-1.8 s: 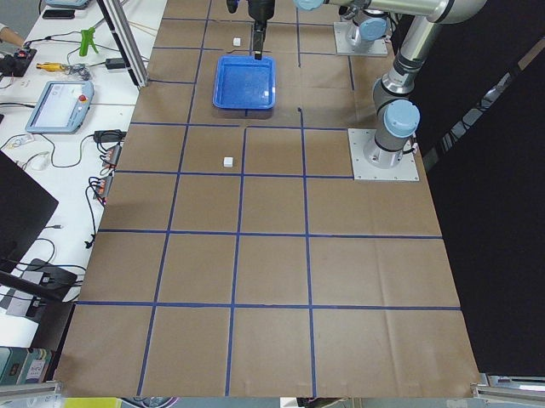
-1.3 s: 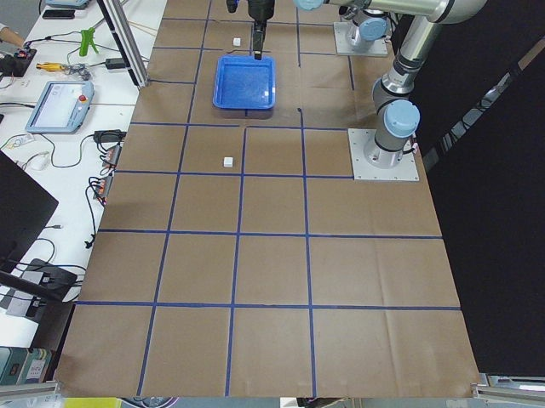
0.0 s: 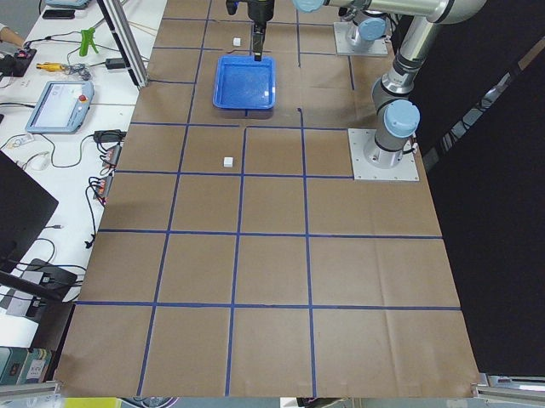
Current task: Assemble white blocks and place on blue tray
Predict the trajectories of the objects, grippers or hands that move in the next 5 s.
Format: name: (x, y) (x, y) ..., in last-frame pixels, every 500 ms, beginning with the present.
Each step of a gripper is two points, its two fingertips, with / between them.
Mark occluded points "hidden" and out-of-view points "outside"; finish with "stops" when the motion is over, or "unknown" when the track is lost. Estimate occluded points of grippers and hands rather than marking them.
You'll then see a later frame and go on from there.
small white block: (228, 161) (228, 161) (228, 161) (228, 161) (228, 161) (228, 161) (228, 161) (231, 148) (235, 123) (239, 99) (246, 92)
robot's left gripper: (258, 61)/(261, 45) (258, 84)/(258, 66) (253, 128)/(250, 108) (238, 147)/(236, 128) (227, 158)/(227, 139) (225, 166)/(227, 149) (228, 169)/(230, 155) (227, 162)/(228, 156) (226, 133)/(229, 127) (237, 101)/(241, 97) (247, 84)/(255, 83)
robot's right gripper: outside outside outside (242, 4)/(224, 3) (245, 29)/(227, 28) (247, 37)/(230, 37) (246, 40)/(229, 40) (246, 40)/(229, 40) (246, 40)/(230, 40) (244, 42)/(233, 42) (241, 42)/(235, 42)

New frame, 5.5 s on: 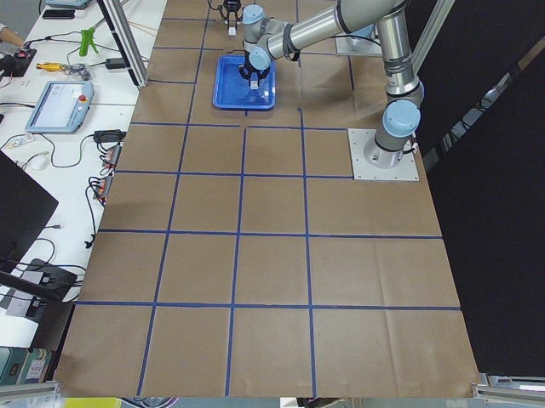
small white block: (232, 31) (237, 29) (240, 35) (240, 47) (241, 58) (243, 66) (246, 73) (249, 79) stops
robot's left gripper: (251, 86)/(259, 86) (249, 87)/(256, 87) (244, 86)/(260, 86) (242, 68)/(262, 68) (247, 50)/(269, 48) (247, 51)/(269, 46) (250, 57)/(265, 45) (261, 57)/(262, 41) (260, 59)/(259, 42) stops
robot's right gripper: (238, 32)/(231, 32) (241, 28)/(235, 27) (247, 32)/(240, 32) (246, 42)/(239, 42) (246, 58)/(239, 57) (249, 74)/(242, 73) (254, 81)/(247, 79) stops

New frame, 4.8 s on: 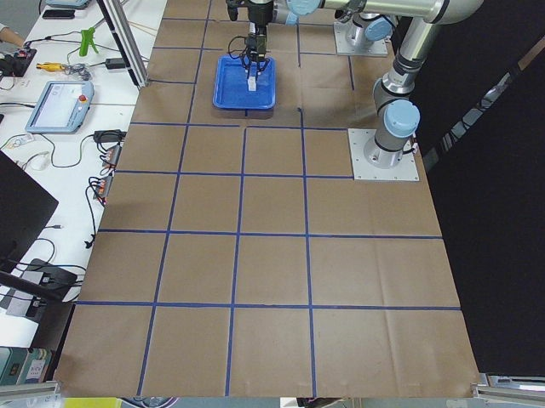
robot's right gripper: (257, 81)/(250, 80) (257, 82)/(250, 80) (257, 82)/(250, 80) (257, 82)/(250, 81) (257, 82)/(250, 81) (258, 82)/(250, 81) (258, 82)/(249, 80) (259, 80)/(246, 78) (258, 60)/(241, 57) (255, 30)/(244, 23) outside

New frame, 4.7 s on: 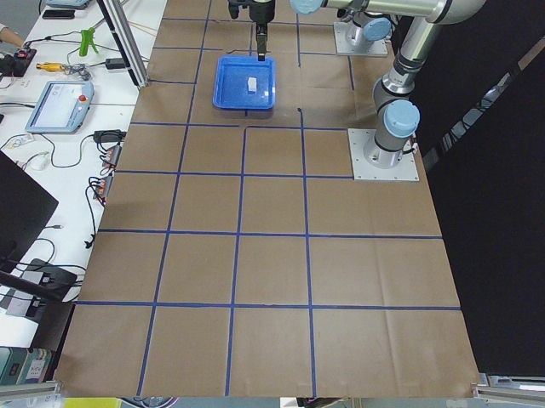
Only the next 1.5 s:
robot's right gripper: (255, 20)/(247, 12) outside outside outside

